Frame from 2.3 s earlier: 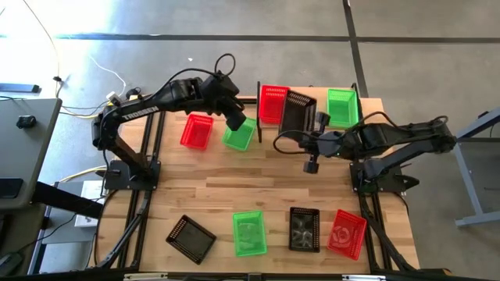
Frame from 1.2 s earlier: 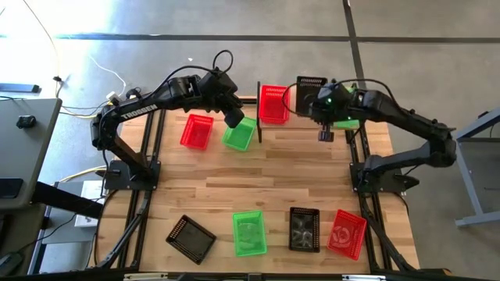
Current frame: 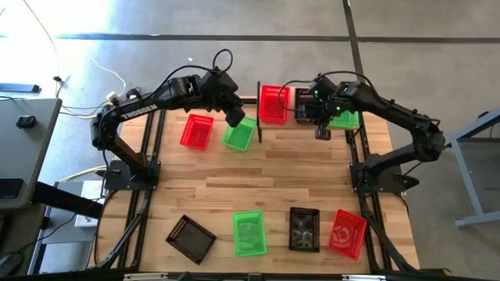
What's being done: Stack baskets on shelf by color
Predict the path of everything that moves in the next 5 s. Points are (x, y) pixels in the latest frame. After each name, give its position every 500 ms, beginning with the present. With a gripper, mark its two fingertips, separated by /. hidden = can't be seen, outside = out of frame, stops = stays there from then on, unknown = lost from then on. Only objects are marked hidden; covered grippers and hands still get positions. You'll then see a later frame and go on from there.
robot's left gripper: (235, 99)/(240, 105) (235, 99)/(240, 105) (230, 100)/(235, 106) (209, 107)/(212, 113) (207, 128)/(209, 135) (200, 140)/(201, 147) (198, 140)/(199, 147) (225, 137)/(224, 144) (231, 142)/(230, 148) (234, 144)/(233, 151) (233, 149)/(232, 152)
robot's right gripper: (310, 122)/(310, 122) (311, 122)/(311, 119) (313, 121)/(313, 117) (304, 125)/(305, 120) (297, 136)/(299, 132) (296, 141)/(298, 136) (296, 139)/(299, 135) stops

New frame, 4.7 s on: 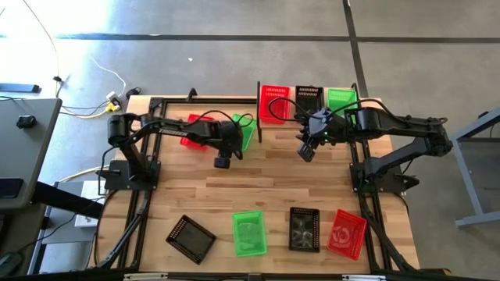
green plastic basket: (239, 133) (237, 139) (236, 147) (240, 151) (246, 152) (248, 153) (250, 152) (251, 151) (263, 146) (281, 140) (300, 133)
robot's left gripper: (233, 145)/(232, 152) (233, 153)/(233, 154) (227, 165)/(227, 165) (236, 168)/(236, 168) (240, 171)/(240, 171) (239, 167)/(239, 167) (240, 166)/(240, 167) (240, 163)/(239, 171) (236, 157)/(234, 168) (231, 144)/(229, 155) (228, 134)/(227, 144)
robot's right gripper: (297, 136)/(299, 132) (297, 136)/(299, 133) (292, 140)/(297, 136) (283, 143)/(290, 141) (262, 155)/(268, 152) (253, 160)/(260, 158) (254, 155)/(254, 155) (258, 150)/(258, 150) (268, 155)/(268, 155) (283, 152)/(283, 152) (309, 132)/(309, 132)

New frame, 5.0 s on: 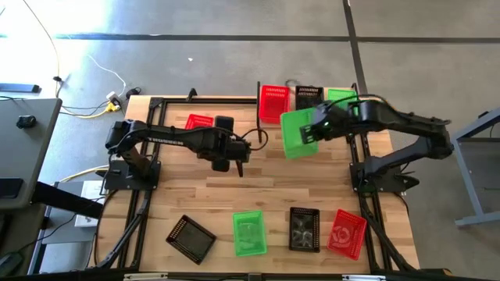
green plastic basket: (300, 133) (323, 111) (335, 100) (344, 94) (344, 91) (347, 93) (348, 101) (345, 103) stops
robot's right gripper: (309, 132)/(309, 132) (332, 112)/(332, 112) (342, 102)/(342, 102) (353, 97)/(353, 97) (352, 95)/(352, 95) (358, 101)/(358, 101) (358, 106)/(358, 106) (355, 108)/(355, 108) (354, 108)/(354, 108) (353, 108)/(353, 108) (352, 106)/(357, 106)

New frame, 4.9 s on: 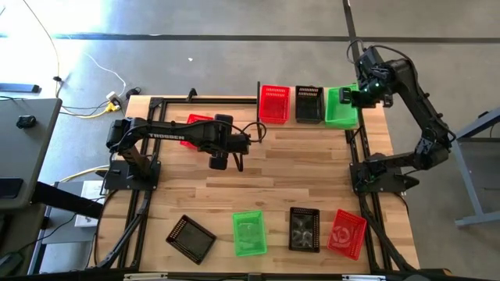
robot's right gripper: (352, 107)/(356, 108) (355, 105)/(361, 106) (360, 106)/(360, 106) (356, 106)/(357, 106) (355, 107)/(356, 107) (354, 101)/(359, 101) (356, 105)/(357, 105) (357, 105)/(357, 105) (356, 104)/(358, 105) (357, 103)/(362, 104) (356, 94)/(361, 94)

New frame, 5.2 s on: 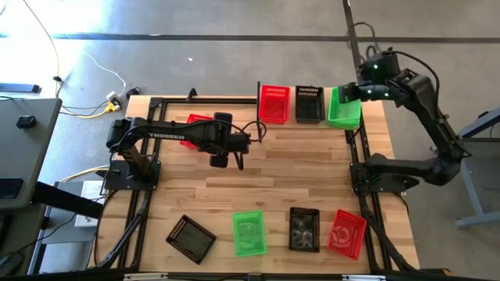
robot's left gripper: (226, 131)/(225, 142) (222, 128)/(223, 139) (216, 116)/(219, 126) stops
robot's right gripper: (342, 92)/(346, 91) (331, 109)/(334, 106) (334, 114)/(336, 110) (334, 121)/(336, 116) (337, 120)/(338, 116) (335, 120)/(337, 116) (333, 121)/(334, 117) (333, 119)/(333, 118) (338, 115)/(338, 115) (333, 109)/(333, 109) (337, 109)/(337, 109)

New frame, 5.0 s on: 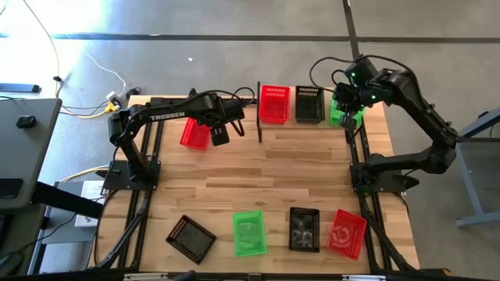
robot's left gripper: (216, 115)/(218, 126) (216, 115)/(218, 126) (216, 115)/(218, 126) (216, 115)/(218, 125) (214, 119)/(218, 129) (199, 127)/(203, 137) (187, 143)/(191, 152) (184, 150)/(187, 160) (197, 147)/(196, 158) (198, 142)/(196, 153) (195, 141)/(193, 151)
robot's right gripper: (337, 109)/(337, 109) (336, 109)/(336, 109) (339, 109)/(339, 105) (345, 112)/(346, 108) (331, 118)/(333, 114) (324, 132)/(326, 129) (318, 143)/(320, 140) (305, 156)/(308, 153) (295, 168)/(297, 165) stops

